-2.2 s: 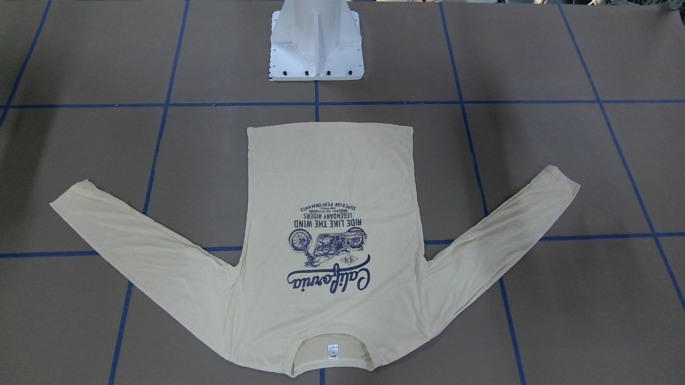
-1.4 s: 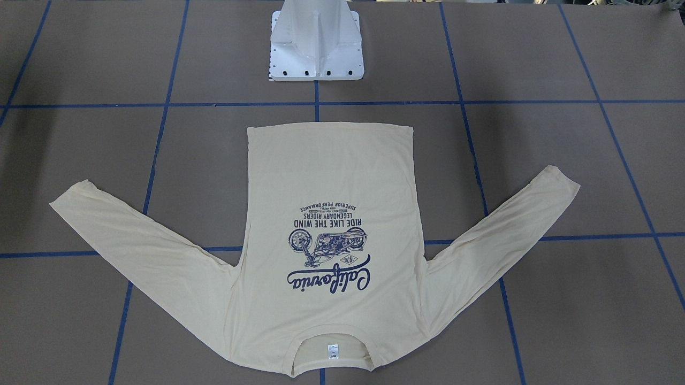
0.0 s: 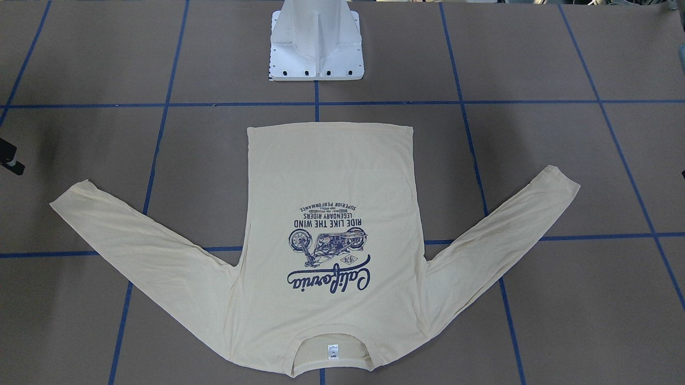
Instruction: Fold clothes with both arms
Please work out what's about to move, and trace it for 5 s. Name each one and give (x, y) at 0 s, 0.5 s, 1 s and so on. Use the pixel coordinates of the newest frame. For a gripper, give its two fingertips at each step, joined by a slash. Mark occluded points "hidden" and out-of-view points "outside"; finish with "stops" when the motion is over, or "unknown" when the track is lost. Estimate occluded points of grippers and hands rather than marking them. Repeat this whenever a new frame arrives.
robot's right gripper: (20, 172)/outside (62, 177)/(23, 182) (82, 186)/(44, 190) (89, 195)/(51, 199) (90, 195)/(52, 198) (91, 193)/(56, 196) (91, 193)/(59, 195) (92, 192)/(74, 194) (81, 194)/(81, 194) (94, 202)/(93, 203) (160, 236)/(159, 236)

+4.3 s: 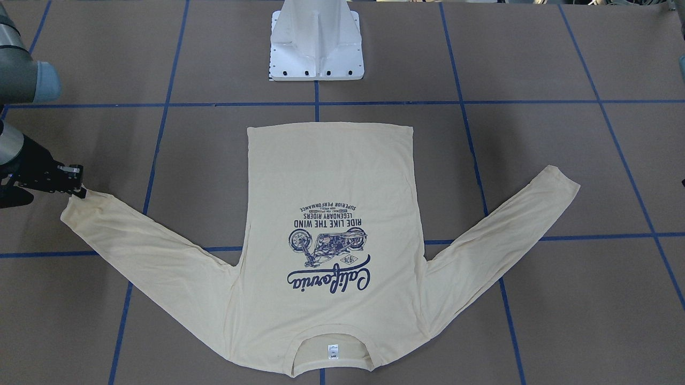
cream long-sleeved printed shirt: (326, 258) (331, 259) (336, 260) (339, 260) (342, 260) stops
robot's left gripper: outside outside outside outside outside outside outside outside outside (645, 195)/(608, 195) (587, 181)/(555, 187)
robot's right gripper: (83, 195)/(82, 195) (129, 220)/(128, 220) (205, 256)/(204, 257) (279, 265)/(277, 266) (354, 267)/(353, 267) (378, 255)/(377, 255) (385, 255)/(383, 256) (419, 242)/(384, 250) (412, 244)/(364, 252) (349, 233)/(302, 237) (253, 205)/(206, 210)

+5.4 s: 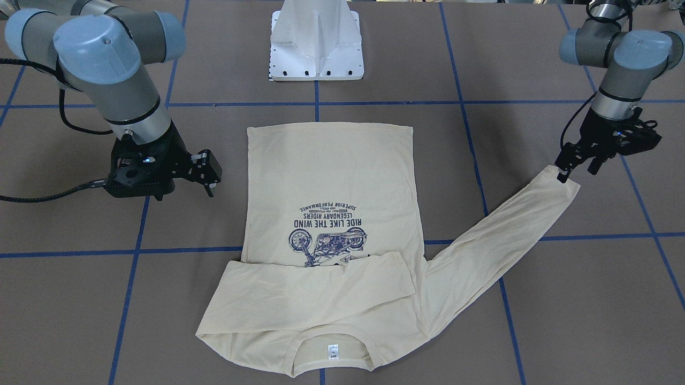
cream long-sleeved printed shirt: (346, 259) (346, 259) (346, 259) (346, 259) (346, 259) (346, 259) (345, 259) (343, 260) (340, 261) (335, 260) (331, 259)
robot's left gripper: (589, 175)/(561, 182) (586, 177)/(557, 184) (577, 177)/(549, 183) (571, 178)/(549, 183) (568, 180)/(550, 184) (560, 183)/(553, 184) (547, 180)/(547, 180) (543, 189)/(543, 190) (534, 234)/(533, 234) (466, 252)/(465, 252) (340, 205)/(339, 205)
robot's right gripper: (211, 194)/(164, 198) (194, 193)/(146, 196) (191, 192)/(143, 195) (191, 193)/(142, 195) (190, 193)/(142, 196) (190, 193)/(141, 196) (184, 194)/(135, 196) (164, 184)/(113, 184) (131, 172)/(77, 173) (121, 172)/(66, 174) (116, 173)/(61, 175)

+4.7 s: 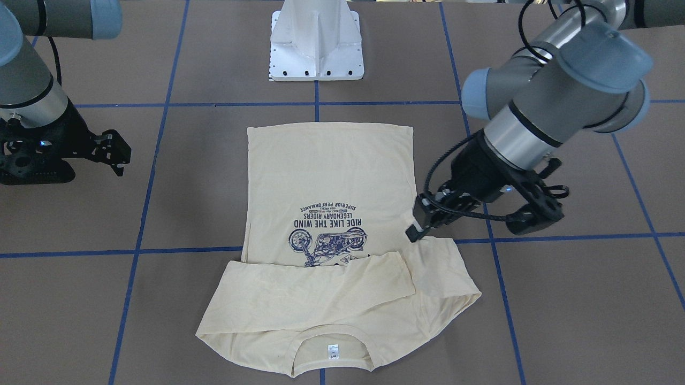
robot's left gripper: (413, 238)/(412, 238) (317, 197)/(316, 197) (290, 208)/(289, 208) (274, 216)/(274, 216) (268, 218)/(268, 218) (271, 217)/(268, 217) (295, 220)/(263, 221) (351, 208)/(319, 209) (409, 163)/(377, 156) (423, 139)/(390, 128) (425, 136)/(392, 124)
robot's right gripper: (120, 172)/(65, 174) (115, 174)/(59, 175) (111, 175)/(56, 177) (109, 178)/(54, 180) (109, 180)/(54, 182) (110, 183)/(55, 184) (120, 183)/(66, 185) (167, 180)/(120, 183) (222, 155)/(182, 157) (253, 135)/(219, 139) (270, 135)/(237, 139)

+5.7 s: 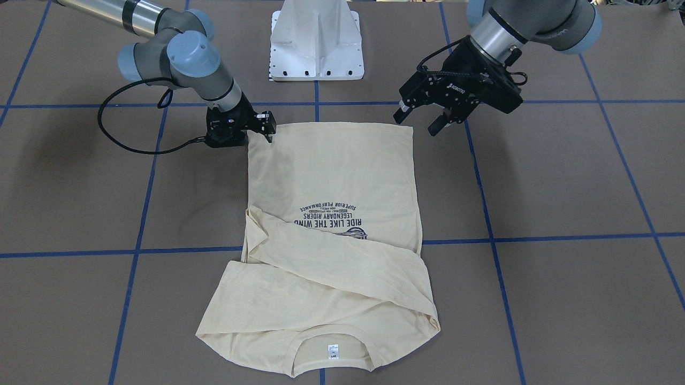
robot's left gripper: (428, 134)/(397, 122) (428, 134)/(396, 122) (432, 135)/(401, 124) (446, 129)/(416, 124) (425, 127)/(397, 127) (423, 132)/(396, 133) (415, 131)/(389, 133) (413, 131)/(389, 132) (413, 132)/(390, 133) (411, 132)/(390, 133) (401, 133)/(398, 133)
robot's right gripper: (271, 141)/(244, 143) (267, 141)/(250, 142) (259, 136)/(258, 136) (262, 127)/(261, 127) stops

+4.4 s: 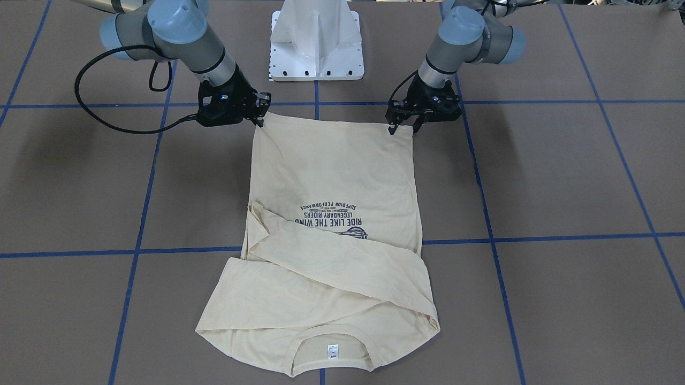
cream long-sleeved printed shirt: (326, 256) (326, 256) (325, 251) (321, 239) (315, 220) (309, 202) (306, 207) (304, 222) (302, 236) stops
robot's left gripper: (412, 132)/(390, 133) (403, 133)/(397, 133) (399, 129)/(398, 129) (394, 113)/(393, 113) (387, 96)/(386, 96) (379, 80)/(378, 80) (380, 102)/(379, 102) (391, 166)/(390, 166) (390, 220)/(389, 220) (389, 250)/(388, 251) (383, 271)/(382, 271)
robot's right gripper: (261, 125)/(261, 126) (261, 126)/(260, 126) (260, 123)/(259, 123) (251, 110)/(250, 110) (255, 83)/(255, 83) (256, 76)/(255, 76) (238, 106)/(237, 106) (228, 153)/(227, 153) (212, 196)/(212, 196) (213, 218)/(212, 217) (215, 237)/(215, 237)

